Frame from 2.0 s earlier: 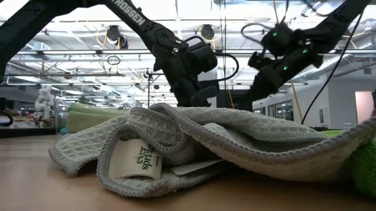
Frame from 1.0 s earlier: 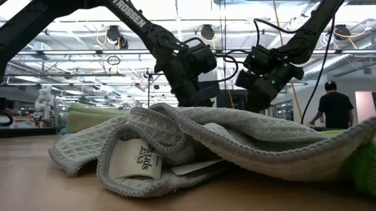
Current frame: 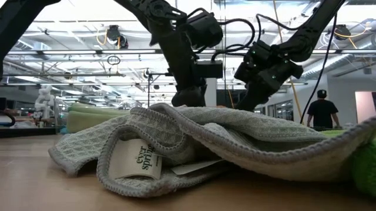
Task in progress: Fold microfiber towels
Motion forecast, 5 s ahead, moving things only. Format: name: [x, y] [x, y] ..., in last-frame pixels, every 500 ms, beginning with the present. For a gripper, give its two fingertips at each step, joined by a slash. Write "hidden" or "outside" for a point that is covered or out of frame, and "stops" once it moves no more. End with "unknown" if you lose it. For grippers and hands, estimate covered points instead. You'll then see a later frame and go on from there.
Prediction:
orange microfiber towel: [208, 121] hidden hidden hidden hidden [211, 112] [216, 108] [217, 108] [201, 102] [184, 96] [139, 86]
robot's left gripper: [205, 117]/[205, 117] [207, 111]/[206, 112] [199, 102]/[202, 105] [194, 122]/[195, 121] [191, 121]/[191, 122] [187, 108]/[187, 108] [192, 105]/[192, 105] [212, 87]/[219, 86] [219, 101]/[225, 98] [190, 100]/[190, 100] [139, 73]/[139, 73]
robot's right gripper: [236, 110]/[232, 115] [239, 114]/[238, 116] [238, 124]/[238, 124] [236, 125]/[236, 125] [231, 118]/[231, 118] [229, 100]/[229, 100] [234, 97]/[234, 97] [234, 97]/[233, 97] [231, 94]/[231, 94] [225, 85]/[224, 85] [220, 78]/[218, 77]

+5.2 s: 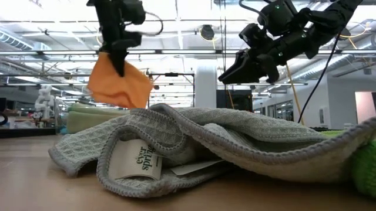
orange microfiber towel: [120, 83] [112, 87] [105, 94] [102, 98] [103, 103] [103, 106] stops
robot's left gripper: [122, 76]/[122, 76] [110, 86]/[110, 86] [105, 93]/[105, 93] [108, 98]/[108, 99] [101, 94]/[104, 97] [105, 85]/[109, 86] [104, 115]/[104, 115] [110, 105]/[111, 105] [126, 111]/[126, 111] [127, 110]/[128, 110] [101, 106]/[102, 106]

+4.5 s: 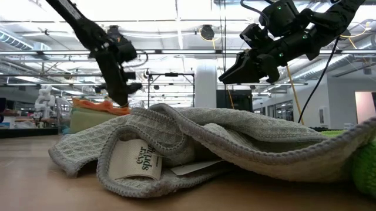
robot's left gripper: [127, 110]/[128, 110] [101, 106]/[102, 106] [97, 110]/[97, 110] [110, 92]/[110, 92] [78, 116]/[78, 116] [68, 116]/[68, 116] [59, 113]/[59, 113] [93, 101]/[93, 101] [138, 39]/[138, 37] [222, 23]/outside [320, 48]/outside
robot's right gripper: [223, 81]/[221, 79] [222, 80]/[220, 78] [222, 80]/[220, 78] [222, 80]/[220, 79] [222, 80]/[220, 79] [222, 80]/[220, 79] [223, 81]/[221, 80] [233, 89]/[230, 90] [248, 91]/[244, 93] [258, 91]/[252, 93] [277, 77]/[268, 81]

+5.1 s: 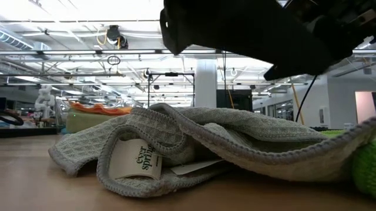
gray waffle-weave towel: [203, 147] [201, 149] [193, 146] [187, 137] [186, 126] [185, 116] [187, 112] [199, 116] [231, 111] [244, 113] [239, 118]
robot's left gripper: [319, 64]/outside [271, 128]/[331, 118] [221, 173]/[222, 175] [205, 60]/[206, 60] outside outside [189, 15]/[190, 15] [232, 12]/[232, 12] [257, 14]/[257, 14] [252, 22]/[253, 21] [229, 48]/[229, 47]
robot's right gripper: [275, 73]/[267, 78] [272, 71]/[265, 76] [264, 64]/[257, 69] [269, 57]/[261, 63] [262, 37]/[253, 46] [235, 55]/[231, 56] [261, 58]/[260, 58] [273, 59]/[273, 59] [269, 63]/[265, 65] [260, 65]/[253, 67] [272, 55]/[261, 62]

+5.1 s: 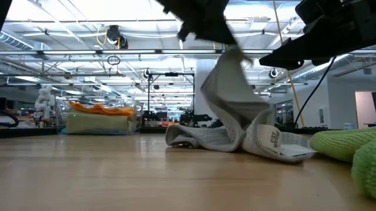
gray waffle-weave towel: [238, 119] [247, 107] [245, 107] [244, 107] [242, 106] [239, 105] [237, 106] [238, 109] [240, 109] [241, 108] [246, 102]
robot's left gripper: [235, 44]/[235, 43] outside [264, 9]/[265, 9] [247, 10]/[247, 10] [240, 12]/[240, 12] [239, 21]/[240, 20] [242, 17]/[243, 17] [242, 26]/[242, 26] [251, 31]/[252, 31] [251, 33]/[252, 31] [243, 45]/[260, 35]
robot's right gripper: [271, 55]/[261, 62] [266, 31]/[254, 42] [269, 45]/[266, 47] [272, 82]/[271, 82] [274, 79]/[271, 80] [266, 58]/[262, 68] [265, 104]/[260, 111] [265, 56]/[258, 63] [259, 38]/[251, 42] [253, 45]/[253, 45] [257, 33]/[257, 33]

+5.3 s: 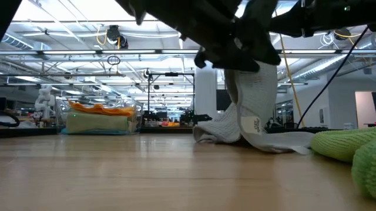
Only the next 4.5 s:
gray waffle-weave towel: [251, 100] [257, 94] [264, 93] [265, 92] [264, 91] [234, 104] [215, 111] [215, 111] [215, 112] [219, 110]
robot's left gripper: [259, 66]/[279, 59] [244, 50]/[258, 46] [228, 97]/[247, 94] [212, 113]/[227, 118] [222, 133]/[222, 133] [200, 48]/[200, 48] [184, 46]/[184, 46] [184, 49]/[184, 49] stops
robot's right gripper: [259, 26]/[259, 26] [263, 17]/[263, 18] [268, 13]/[269, 13] [269, 11]/[269, 11] [269, 14]/[269, 15] [277, 61]/[275, 65] [284, 97]/[279, 96] [263, 116]/[260, 112] [255, 132]/[252, 126] [246, 105]/[245, 105]

